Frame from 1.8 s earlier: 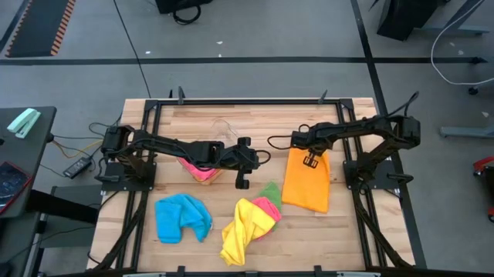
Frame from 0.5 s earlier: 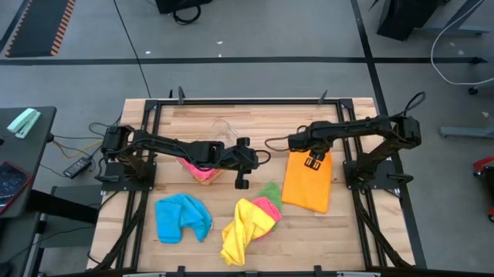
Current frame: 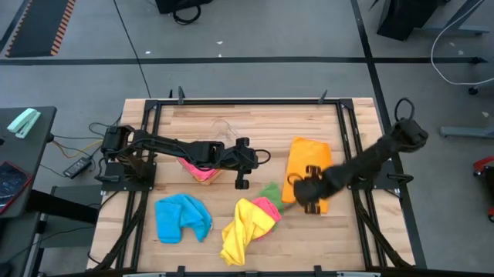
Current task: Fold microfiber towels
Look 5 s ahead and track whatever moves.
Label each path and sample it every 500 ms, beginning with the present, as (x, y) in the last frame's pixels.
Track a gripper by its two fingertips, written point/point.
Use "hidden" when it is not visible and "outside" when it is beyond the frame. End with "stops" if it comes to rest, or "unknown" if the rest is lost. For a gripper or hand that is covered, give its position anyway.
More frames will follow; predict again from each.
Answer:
orange microfiber towel: (307, 175) (307, 175) (308, 172) (308, 171) (306, 165) (305, 162) (305, 161) (304, 161) (303, 161) (300, 164) (300, 164)
robot's left gripper: (259, 164)/(259, 166) (260, 165)/(260, 165) (261, 164)/(261, 165) (267, 167)/(267, 168) (276, 178)/(275, 182) (286, 174)/(285, 185) (294, 170)/(294, 185) (284, 168)/(284, 179) (282, 171)/(282, 173) (277, 175)/(277, 175) (277, 175)/(277, 176)
robot's right gripper: (304, 196)/(305, 188) (309, 211)/(309, 200) (316, 207)/(317, 197) (315, 199)/(315, 199) (309, 185)/(309, 185) (306, 177)/(306, 176) (304, 174)/(304, 174) (303, 175)/(303, 174) (304, 178)/(305, 178) (308, 191)/(309, 184) (310, 188)/(310, 188)

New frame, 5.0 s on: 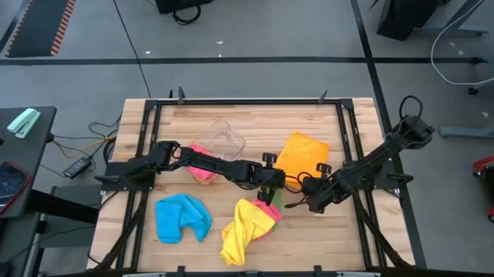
orange microfiber towel: (300, 164) (296, 176) (296, 169) (300, 170) (298, 183) (285, 164) (281, 152) (283, 138) (283, 134) (279, 149) (277, 158)
robot's left gripper: (277, 175)/(277, 176) (278, 185)/(278, 185) (284, 170)/(284, 170) (280, 152)/(280, 153) (281, 171)/(281, 172) (270, 136)/(270, 137) (268, 133)/(268, 134) (271, 112)/(271, 113) (269, 116)/(269, 117) (262, 162)/(262, 164) (261, 177)/(261, 177)
robot's right gripper: (310, 188)/(310, 188) (317, 196)/(317, 196) (326, 172)/(326, 172) (324, 162)/(324, 162) (328, 171)/(328, 170) (312, 146)/(312, 145) (312, 134)/(312, 133) (313, 115)/(313, 114) (306, 113)/(306, 113) (304, 154)/(304, 153) (299, 178)/(299, 178)

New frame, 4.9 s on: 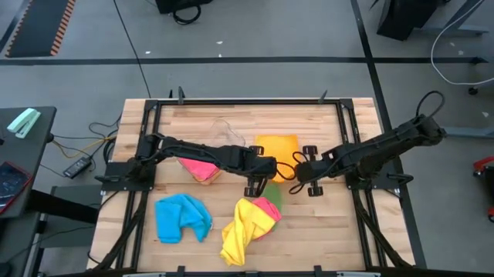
orange microfiber towel: (277, 158) (278, 159) (279, 158) (278, 152) stops
robot's left gripper: (262, 174)/(262, 174) (260, 187)/(260, 188) (258, 159)/(258, 160) (259, 143)/(259, 143) (258, 138)/(258, 138) (257, 137)/(257, 138) (258, 132)/(258, 138) (258, 126)/(259, 136) (259, 149)/(258, 157) (262, 156)/(262, 162) (262, 167)/(261, 173)
robot's right gripper: (300, 173)/(300, 173) (300, 189)/(300, 188) (296, 160)/(296, 160) (298, 144)/(298, 143) (296, 139)/(296, 139) (296, 140)/(296, 139) (297, 141)/(297, 138) (299, 140)/(301, 132) (293, 156)/(294, 149) (298, 154)/(300, 147) (296, 168)/(298, 161)

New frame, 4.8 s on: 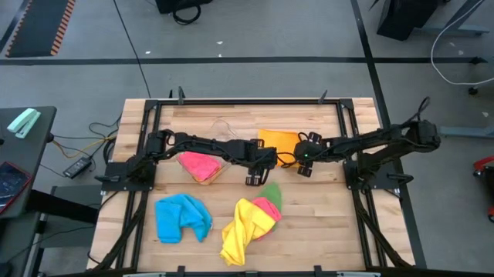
orange microfiber towel: (279, 148) (278, 155) (277, 161) (276, 167) (286, 154) (291, 146) (289, 145) (289, 145) (289, 145) (292, 152) (297, 164)
robot's left gripper: (262, 162)/(261, 168) (262, 172)/(261, 179) (260, 172)/(259, 178) (255, 182)/(253, 187) (246, 190)/(244, 196) (245, 190)/(244, 195) (246, 190)/(244, 195) (247, 190)/(245, 195) (247, 190)/(245, 195) (247, 190)/(246, 194) (263, 185)/(261, 188)
robot's right gripper: (298, 159)/(300, 152) (296, 180)/(297, 173) (294, 175)/(294, 167) (282, 173)/(280, 166) (282, 167)/(282, 160) (288, 149)/(291, 143) (295, 168)/(294, 159) (296, 167)/(295, 157) (296, 168)/(294, 158) (294, 163)/(294, 161) (301, 177)/(301, 177)

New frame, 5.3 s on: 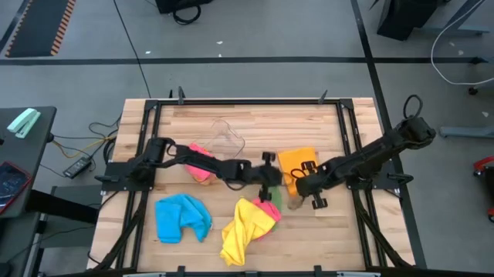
green microfiber towel: (269, 202) (269, 204) (269, 205) (268, 208) (266, 209) (263, 207) (262, 206) (262, 205) stops
robot's left gripper: (282, 175)/(281, 177) (289, 173)/(289, 174) (289, 178)/(289, 178) (289, 186)/(289, 187) (287, 184)/(287, 184) (281, 177)/(281, 179) (278, 173)/(278, 174) (278, 175)/(278, 175) (278, 175)/(278, 176) (274, 175)/(274, 175) (271, 170)/(271, 171)
robot's right gripper: (305, 189)/(305, 189) (305, 192)/(304, 191) (302, 192)/(302, 191) (300, 185)/(300, 185) (296, 174)/(296, 174) (296, 175)/(296, 174) (295, 175)/(295, 175) (292, 172)/(292, 171) (288, 158)/(288, 157) (289, 164)/(288, 163) (288, 165)/(288, 165)

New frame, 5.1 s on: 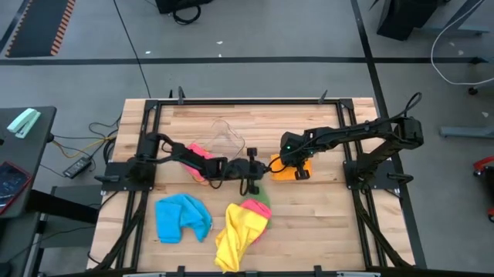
robot's right gripper: (288, 165)/(288, 165) (288, 167)/(288, 167) (286, 167)/(286, 166) (282, 155)/(282, 154) (282, 157)/(282, 157) (282, 159)/(281, 154) (282, 160)/(281, 154) (281, 162)/(280, 155) (283, 157)/(283, 151) (276, 168)/(276, 161) (283, 168)/(284, 162)

